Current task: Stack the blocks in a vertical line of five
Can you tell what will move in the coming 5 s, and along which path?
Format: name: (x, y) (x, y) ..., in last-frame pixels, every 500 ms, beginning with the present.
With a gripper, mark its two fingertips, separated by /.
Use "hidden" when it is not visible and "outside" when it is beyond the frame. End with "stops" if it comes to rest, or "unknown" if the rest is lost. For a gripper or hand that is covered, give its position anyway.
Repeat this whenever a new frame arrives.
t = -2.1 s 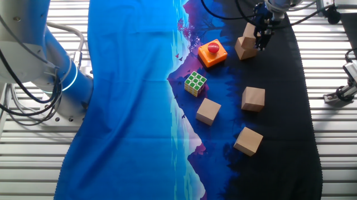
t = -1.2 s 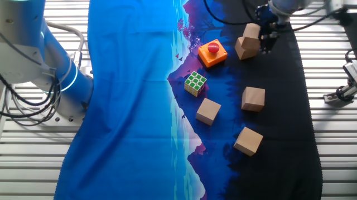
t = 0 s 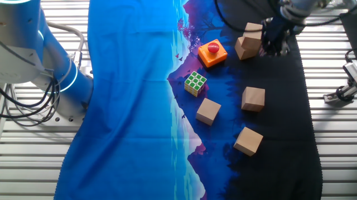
gripper: (260, 56)/(261, 58) (255, 69)/(255, 69) (255, 79)/(255, 79) (254, 76)/(258, 85) (258, 73)/(264, 96) (262, 75)/(266, 102) (263, 81)/(261, 102) (258, 82)/(254, 103) (259, 82)/(256, 103) (258, 82)/(256, 103) (257, 87)/(257, 97)

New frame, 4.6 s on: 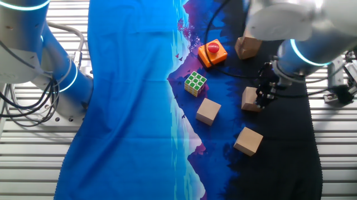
wooden block: (253, 99) (253, 100) (253, 101) (254, 102) (254, 103) (254, 103) (254, 103) (254, 105) (254, 107) stops
gripper: (258, 82)/(256, 103) (256, 87)/(257, 97) (256, 92)/(256, 92) (257, 92)/(257, 92) (255, 92)/(255, 92) (257, 92)/(257, 92) (256, 92)/(256, 92) (256, 92)/(256, 92) (257, 86)/(257, 97) (263, 77)/(264, 96) (260, 83)/(262, 100)

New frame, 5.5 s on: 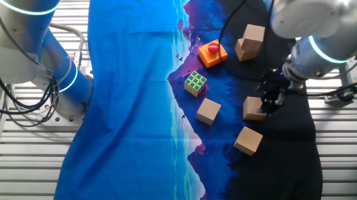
wooden block: (255, 109) (255, 109) (255, 110) (254, 110) (255, 111) (255, 109) (252, 102) (249, 88) (247, 71) (243, 58) (240, 54)
gripper: (258, 94)/(259, 110) (260, 95)/(259, 119) (261, 100)/(260, 123) (261, 101)/(259, 122) (260, 103)/(259, 119) (260, 102)/(260, 118) (258, 95)/(257, 111) (253, 80)/(251, 96) (251, 64)/(248, 79) (251, 45)/(248, 61) (246, 44)/(243, 60)

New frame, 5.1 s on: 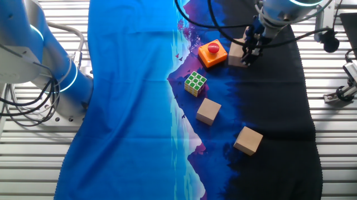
wooden block: (239, 53) (240, 53) (241, 53) (242, 53) (242, 54) (242, 55) (243, 54) (247, 50) (255, 34) (258, 27) (261, 24)
gripper: (245, 44)/(243, 60) (246, 44)/(243, 60) (246, 44)/(244, 60) (245, 44)/(246, 60) (244, 44)/(246, 60) (243, 45)/(245, 60) (244, 45)/(246, 60) (252, 35)/(254, 51) (261, 21)/(262, 37) (262, 17)/(261, 32) (267, 15)/(266, 29)

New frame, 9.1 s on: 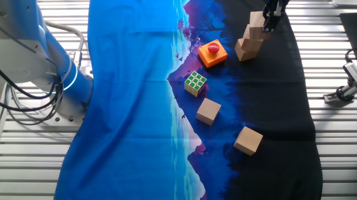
gripper: (263, 16)/(263, 31) (263, 16)/(263, 31) (263, 16)/(263, 31) (262, 16)/(262, 31) (265, 20)/(265, 35) (264, 22)/(263, 36) (262, 20)/(262, 34) (262, 19)/(262, 33) (261, 21)/(262, 36) (263, 14)/(265, 40) (267, 18)/(272, 45)

